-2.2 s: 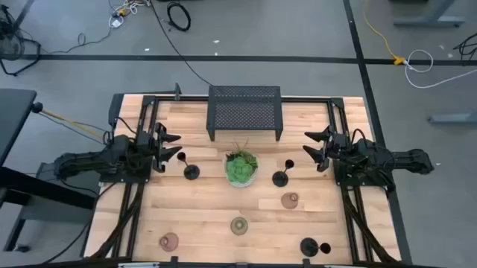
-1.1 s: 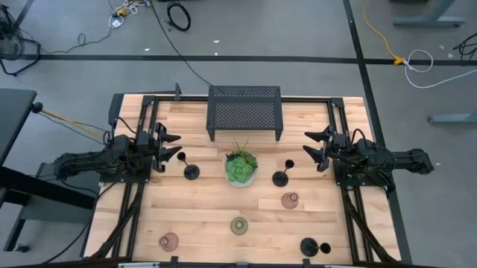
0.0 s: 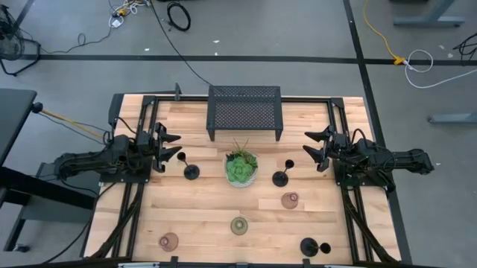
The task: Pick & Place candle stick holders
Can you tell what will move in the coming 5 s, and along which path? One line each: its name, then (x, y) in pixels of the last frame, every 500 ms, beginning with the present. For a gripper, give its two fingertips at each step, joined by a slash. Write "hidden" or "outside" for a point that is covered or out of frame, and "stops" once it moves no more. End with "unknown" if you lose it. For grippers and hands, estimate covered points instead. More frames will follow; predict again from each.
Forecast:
robot's right gripper: (301, 146)/(304, 134) (305, 144)/(306, 132) (301, 155)/(300, 143) (293, 166)/(292, 155) (293, 171)/(291, 159) (287, 174)/(287, 163) (282, 175)/(283, 164) (281, 174)/(282, 164) (281, 171)/(282, 168) (281, 169)/(281, 169) (281, 166)/(281, 166)

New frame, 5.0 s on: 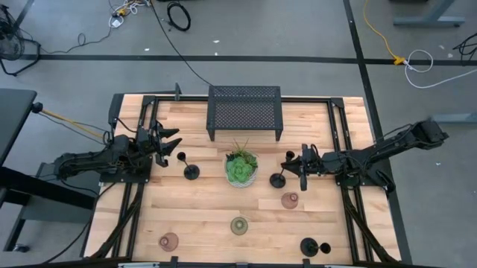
black metal candlestick holder: (282, 171) (279, 157) (277, 141) (275, 115) (272, 90) (270, 81) stops
robot's right gripper: (281, 166)/(281, 166) (277, 157)/(277, 156) (276, 135)/(276, 135) (280, 107)/(280, 107) (272, 83)/(272, 83) (268, 72)/(268, 72) stops

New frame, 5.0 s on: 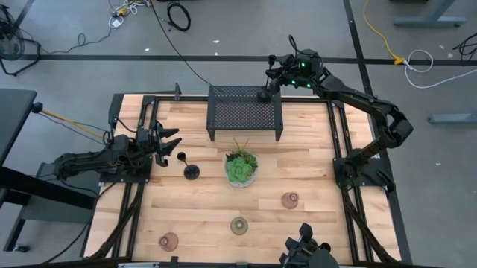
robot's right gripper: (265, 73)/(266, 72) (265, 74)/(266, 72) (263, 75)/(268, 71) (262, 77)/(269, 69) (262, 79)/(269, 71) (268, 86)/(275, 77) (276, 106)/(282, 97) (287, 131)/(293, 122) (290, 154)/(295, 144) (293, 173)/(299, 162) (295, 191)/(303, 180)

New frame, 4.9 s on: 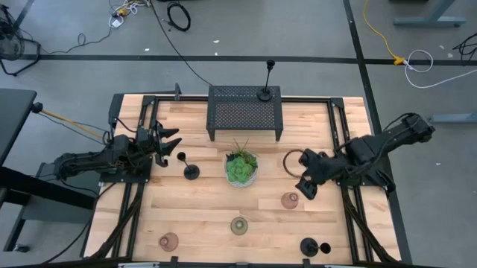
robot's right gripper: (295, 187)/(303, 176) (293, 202)/(302, 190) (292, 204)/(301, 193) (289, 204)/(299, 193) (287, 202)/(297, 191) (288, 203)/(297, 192) (287, 200)/(296, 189) (288, 200)/(297, 188) (287, 199)/(297, 188) (290, 206)/(299, 194) (285, 205)/(293, 193)

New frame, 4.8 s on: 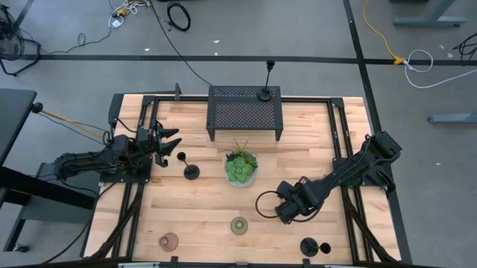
robot's right gripper: (286, 205)/(293, 194) (284, 206)/(292, 194) (284, 204)/(290, 194) (284, 202)/(289, 195) (285, 202)/(288, 195) (283, 198)/(286, 192) (276, 194)/(278, 187) (266, 183)/(268, 175) (262, 159)/(264, 151) (265, 137)/(267, 130) (264, 121)/(267, 115)

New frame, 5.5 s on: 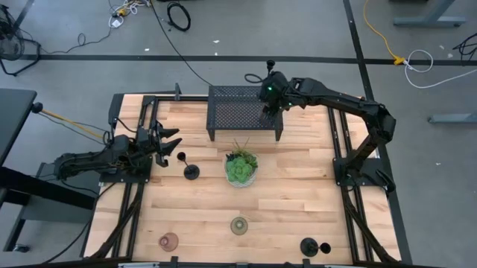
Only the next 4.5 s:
robot's right gripper: (264, 112)/(267, 106) (261, 113)/(264, 107) (262, 112)/(265, 105) (259, 110)/(263, 103) (260, 110)/(264, 104) (261, 108)/(266, 100) (260, 109)/(266, 98) (259, 109)/(266, 97) (260, 116)/(266, 104) (261, 155)/(263, 142)

